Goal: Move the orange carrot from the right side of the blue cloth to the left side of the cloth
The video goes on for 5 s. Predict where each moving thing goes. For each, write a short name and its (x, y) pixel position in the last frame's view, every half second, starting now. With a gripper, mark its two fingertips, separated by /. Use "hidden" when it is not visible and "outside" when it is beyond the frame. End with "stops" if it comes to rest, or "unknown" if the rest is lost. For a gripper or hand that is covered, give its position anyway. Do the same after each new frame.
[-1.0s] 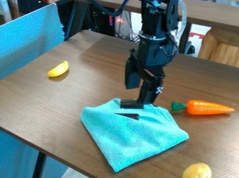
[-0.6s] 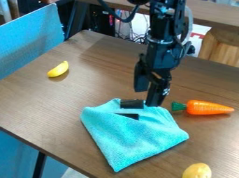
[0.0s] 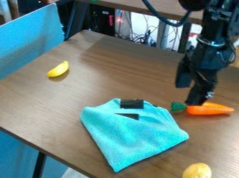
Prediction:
orange toy carrot with green stem: (203, 108) (203, 108) (203, 108) (203, 107) (207, 105) (165, 58) (107, 57) (79, 83) (60, 90) (56, 95) (60, 98)
black robot gripper: (183, 87)/(193, 104) (186, 93)/(198, 110) (191, 99)/(201, 115) (191, 104)/(199, 117) (194, 104)/(204, 116) (150, 61)/(164, 71) (96, 61)/(110, 68) (69, 87)/(83, 93) (51, 95)/(66, 99) (44, 99)/(62, 104) (47, 93)/(69, 98)

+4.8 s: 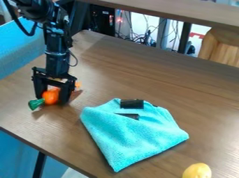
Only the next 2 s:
orange toy carrot with green stem: (55, 96) (67, 101) (77, 106) (68, 103) (63, 101)
black robot gripper: (41, 98)/(63, 103) (57, 85)/(77, 91) (76, 69)/(95, 77) (108, 93)/(125, 104) (127, 107)/(142, 120)

